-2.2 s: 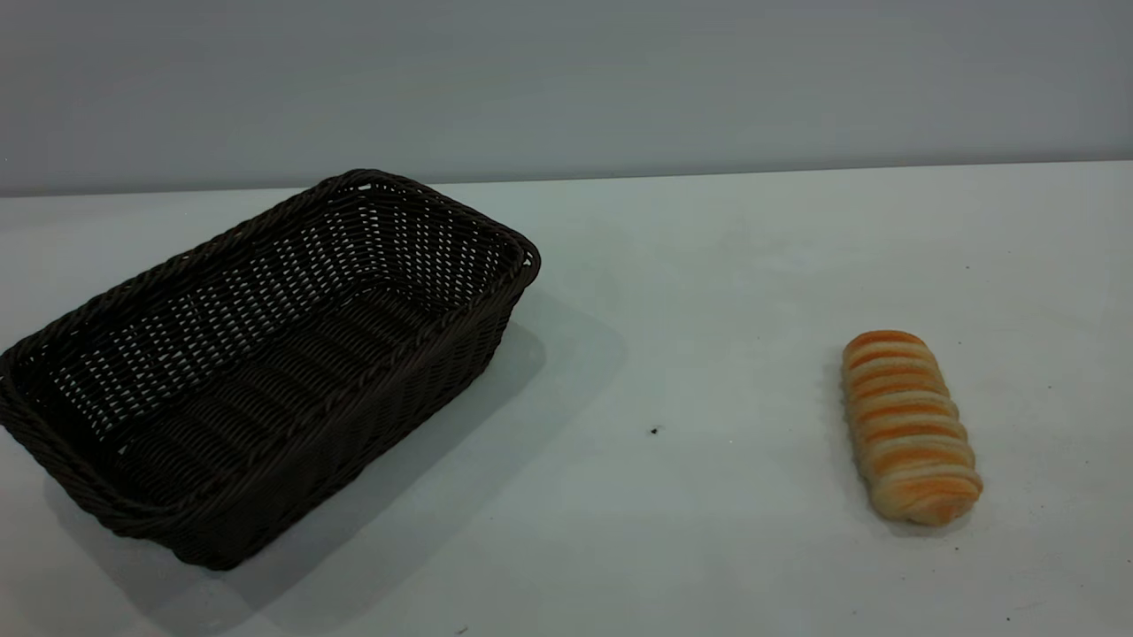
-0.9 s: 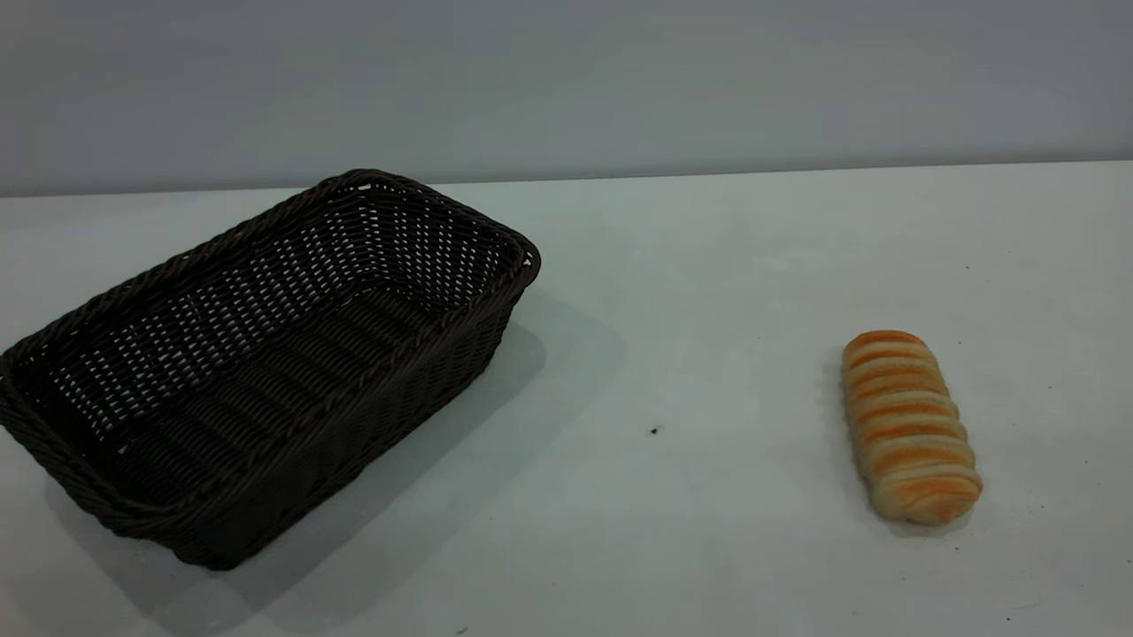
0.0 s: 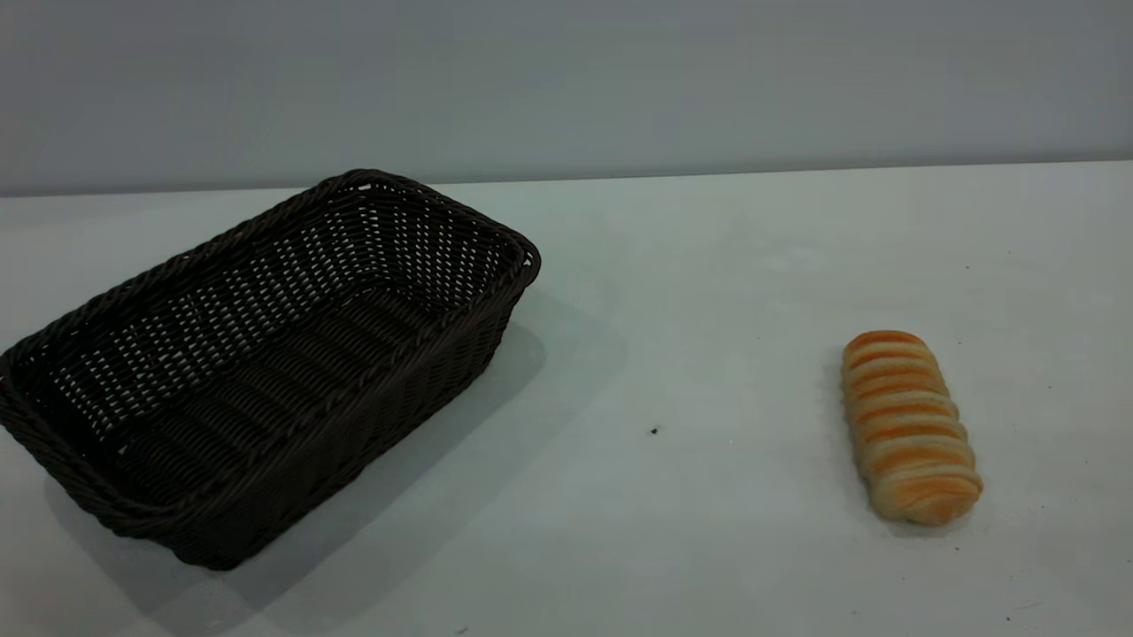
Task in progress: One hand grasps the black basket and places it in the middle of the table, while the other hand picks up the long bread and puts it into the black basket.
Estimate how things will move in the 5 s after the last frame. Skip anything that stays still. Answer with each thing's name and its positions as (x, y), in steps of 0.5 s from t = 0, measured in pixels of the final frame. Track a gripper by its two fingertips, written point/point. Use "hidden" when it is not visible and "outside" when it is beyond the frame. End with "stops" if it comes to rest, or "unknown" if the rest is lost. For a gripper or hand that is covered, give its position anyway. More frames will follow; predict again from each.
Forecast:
black wicker basket: (267, 366) (267, 366) (267, 366) (267, 366) (267, 366) (277, 366) (323, 366) (398, 361) (486, 362) (531, 383) (545, 387)
robot's left gripper: outside outside outside outside/(8, 438) outside/(84, 435) outside/(97, 458) (53, 517)/(136, 491) (134, 440)/(158, 433) (268, 405)/(289, 402) (308, 405)/(327, 402) (313, 404)/(353, 397)
robot's right gripper: outside outside outside outside outside outside outside outside outside (1103, 161)/outside (998, 281)/(1053, 278)

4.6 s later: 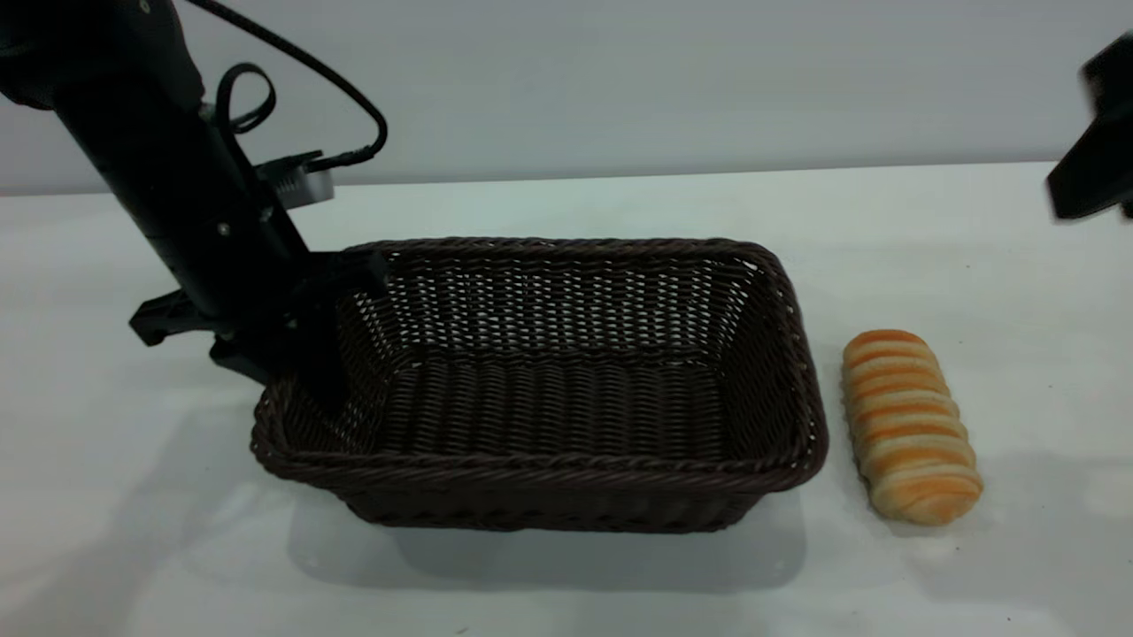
black wicker basket: (544, 386) (545, 387) (510, 393) stops
long striped bread: (910, 426) (910, 426) (910, 426) (910, 426) (913, 423) (925, 407) (812, 328) (670, 242) (612, 421) stops
robot's left gripper: (322, 401)/(341, 397) (297, 412)/(359, 401) (183, 353)/(270, 358) (106, 194)/(200, 196) (1, 19)/(112, 15) outside outside outside outside outside outside
robot's right gripper: (1071, 193)/(1127, 193) (987, 272)/(1047, 270) (959, 281)/(1029, 279) (900, 342)/(961, 338) (877, 415)/(929, 413) (914, 414)/(918, 414) (918, 178)/(922, 178) (669, 224)/(673, 223) (603, 312)/(629, 303) (658, 213)/(691, 199) outside

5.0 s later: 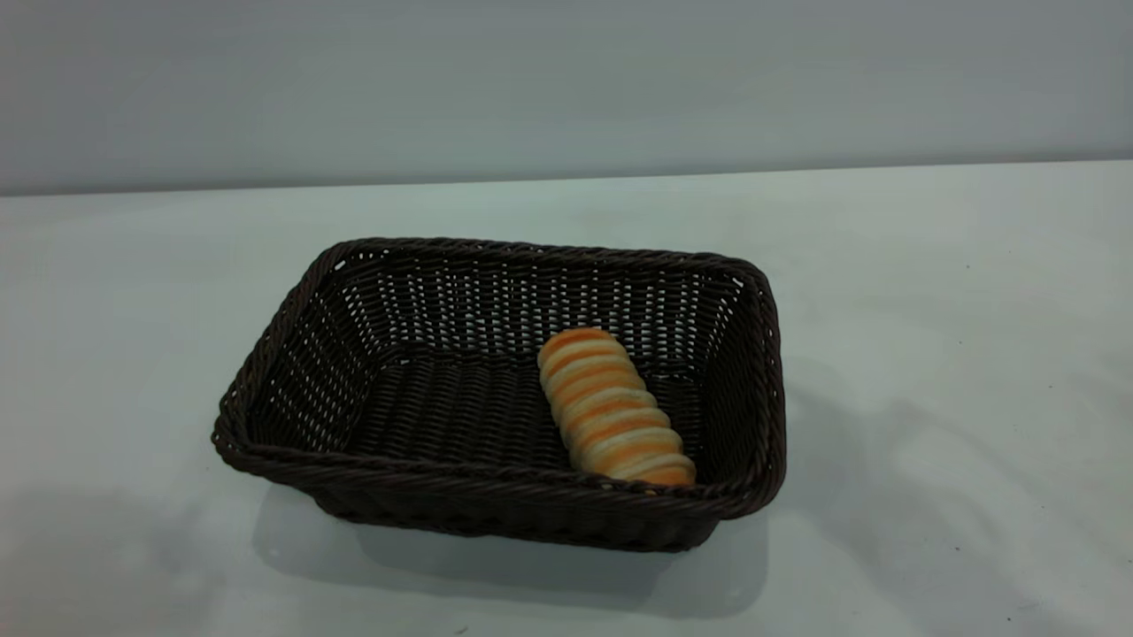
robot's right gripper: outside outside (982, 383)/(967, 342) outside outside outside outside outside outside outside outside

